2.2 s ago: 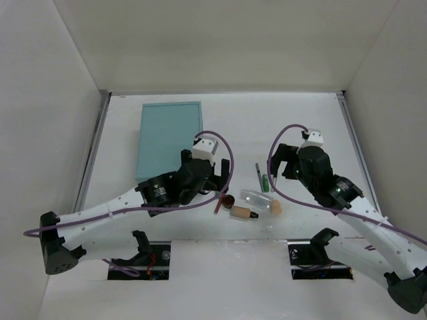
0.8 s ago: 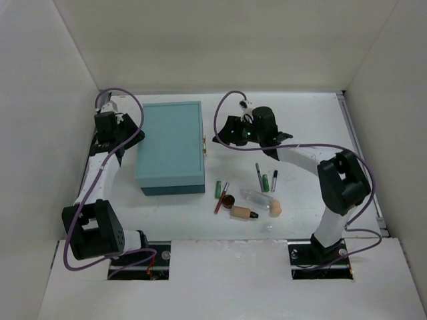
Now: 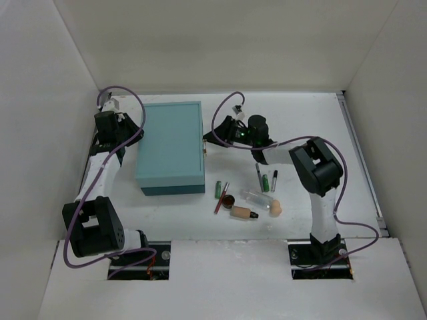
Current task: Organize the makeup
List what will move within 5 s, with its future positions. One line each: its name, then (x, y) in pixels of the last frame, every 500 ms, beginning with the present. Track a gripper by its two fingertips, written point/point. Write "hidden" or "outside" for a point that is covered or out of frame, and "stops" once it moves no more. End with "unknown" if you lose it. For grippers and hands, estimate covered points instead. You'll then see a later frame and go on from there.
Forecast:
deep clear drawer with gold knob: (181, 141) (187, 141) (195, 141) (214, 139) (219, 138) stops
right gripper: (204, 137)/(206, 140) (210, 138)/(212, 140) (218, 138)/(220, 140) (240, 133)/(249, 140) (251, 142)/(270, 152) (256, 189)/(271, 189) (255, 206)/(266, 200) (252, 206)/(262, 199) (249, 205)/(258, 197) (251, 204)/(258, 198) (256, 206)/(262, 200)

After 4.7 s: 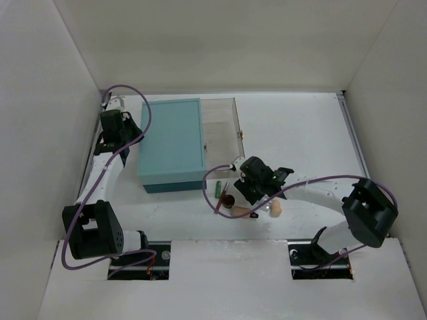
clear plastic bottle: (257, 198) (263, 202) hidden hidden (219, 125) (220, 125) (222, 126) (223, 126) (227, 129) (226, 143) (226, 149)
right gripper: (252, 203)/(258, 197) (258, 207)/(264, 201) (255, 182)/(263, 178) (238, 150)/(246, 148) (222, 135)/(231, 135) (215, 130)/(230, 129) (223, 135)/(238, 132) (220, 135)/(232, 133) (222, 137)/(232, 135) (218, 141)/(229, 138) (213, 140)/(228, 136)

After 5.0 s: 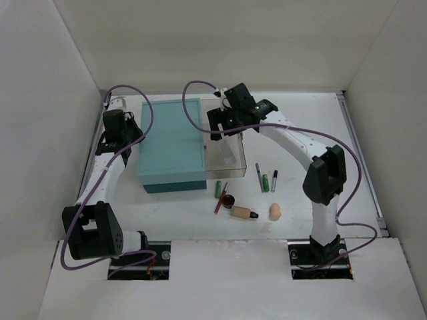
beige foundation bottle with black cap: (244, 213) (244, 213) (244, 213) (243, 214) (235, 154) (217, 145) stops
red lip pencil with silver cap: (222, 198) (222, 198) (222, 198) (220, 197) (221, 197) (221, 198) (222, 198) (222, 198) (222, 198) (214, 195) (213, 194)
right gripper: (213, 139)/(228, 135) (231, 196)/(244, 189) (240, 226)/(250, 216) (242, 223)/(248, 215) (234, 162)/(242, 158) (213, 148)/(223, 147) (210, 149)/(223, 147) (227, 185)/(240, 181) (231, 220)/(242, 212) (234, 209)/(240, 205) (231, 213)/(241, 205)

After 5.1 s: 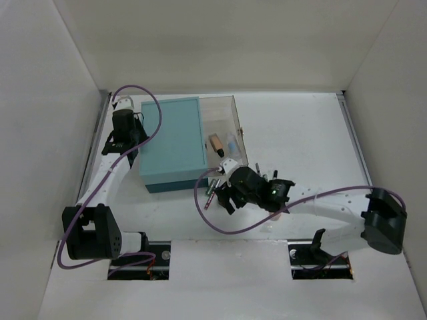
small dark brown jar: (223, 199) hidden hidden hidden hidden (220, 127) stops
peach makeup sponge: (275, 211) (275, 211) (275, 211) (275, 211) (275, 211) (275, 211) (275, 211) (275, 211) hidden (216, 109) (216, 109)
right gripper: (230, 213)/(242, 205) (224, 219)/(234, 210) (227, 206)/(236, 201) (220, 146)/(230, 144) (213, 134)/(227, 131) (233, 162)/(248, 160) (256, 197)/(272, 199) (264, 203)/(280, 207) (248, 168)/(258, 172) (213, 109)/(222, 115) (233, 114)/(241, 120)

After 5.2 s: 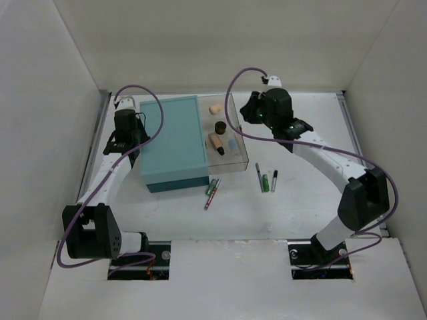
deep clear drawer with gold knob: (219, 134) (216, 134) (195, 135) (177, 135) stops
shallow clear drawer with gold knob: (185, 148) (185, 148) (182, 147) (179, 147) (178, 147) (178, 147) (178, 147) (178, 147) (179, 147) (191, 149) (202, 149)
red lip pencil with silver cap: (213, 194) (213, 194) (213, 194) (213, 194) (213, 194) (213, 194) (213, 194) (213, 194) (213, 194) (214, 194) (230, 205)
small green tube: (211, 187) (211, 187) (211, 187) (211, 187) (211, 187) (211, 187) (211, 187) (211, 187) (211, 187) (213, 188) (229, 198)
left gripper: (145, 140)/(149, 137) (145, 137)/(149, 135) (143, 134)/(147, 132) stops
right gripper: (242, 115)/(249, 122) (244, 135)/(248, 140) (218, 143)/(223, 147) (200, 144)/(205, 148) (200, 142)/(206, 146) (202, 140)/(210, 144) (201, 142)/(209, 147) (200, 143)/(206, 147) (200, 143)/(203, 146) (211, 143)/(214, 146) (227, 140)/(237, 145)

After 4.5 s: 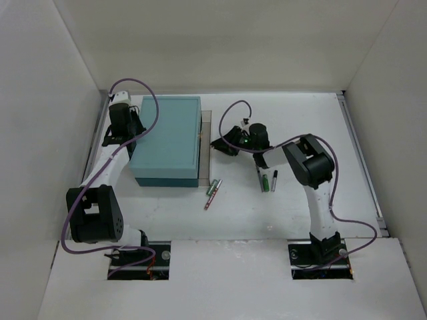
shallow clear drawer with gold knob: (191, 149) (202, 149) (209, 149) stops
red lip pencil with silver cap: (213, 194) (229, 205) (246, 216) (259, 227) (264, 232) (260, 222) (245, 194) (220, 165) (208, 156) stops
small green tube: (212, 187) (229, 197) (244, 207) (254, 213) hidden hidden (233, 169) stops
right gripper: (211, 143)/(213, 146) (227, 140)/(236, 145) (240, 156)/(253, 161) (250, 206)/(264, 208) (261, 228)/(273, 233) (258, 219)/(265, 222) (244, 192)/(248, 195) (218, 163)/(222, 165) (204, 151)/(211, 153) (223, 150)/(233, 153) (248, 161)/(258, 164)

